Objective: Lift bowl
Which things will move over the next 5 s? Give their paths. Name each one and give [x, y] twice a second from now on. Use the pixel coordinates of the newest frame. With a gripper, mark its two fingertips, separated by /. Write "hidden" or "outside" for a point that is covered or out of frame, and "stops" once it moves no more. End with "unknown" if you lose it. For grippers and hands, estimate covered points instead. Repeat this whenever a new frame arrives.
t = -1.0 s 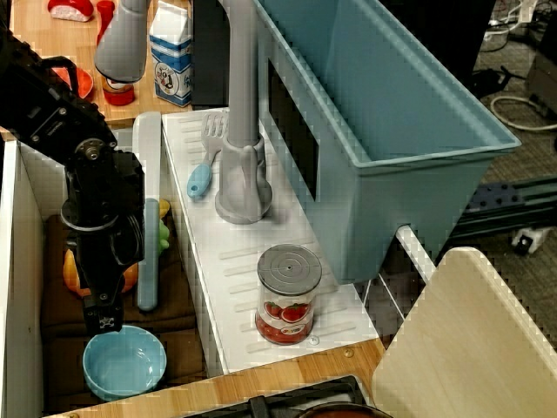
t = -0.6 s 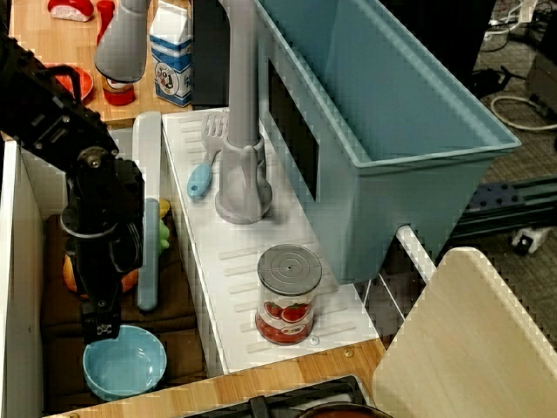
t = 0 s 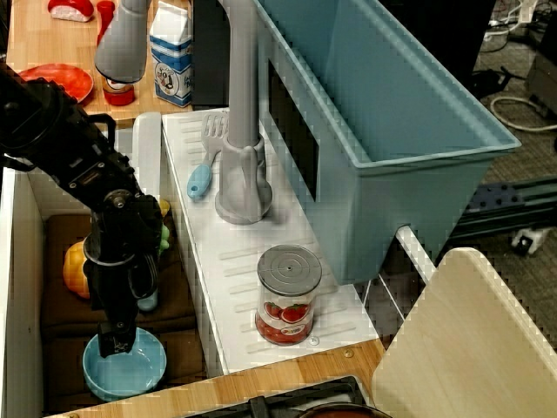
light blue bowl: [124, 363] [124, 363] [120, 363] [111, 364] [101, 365] [89, 358] [76, 344] [72, 327] [77, 294] [60, 259] [29, 221]
black robot gripper: [117, 352]/[120, 304] [106, 355]/[108, 311] [97, 367]/[100, 329] [95, 363]/[96, 338] [92, 360]/[93, 347] [84, 348]/[84, 340] [72, 331]/[72, 323] [69, 312]/[69, 304] [74, 280]/[74, 272] [58, 246]/[58, 238] [27, 210]/[27, 202]

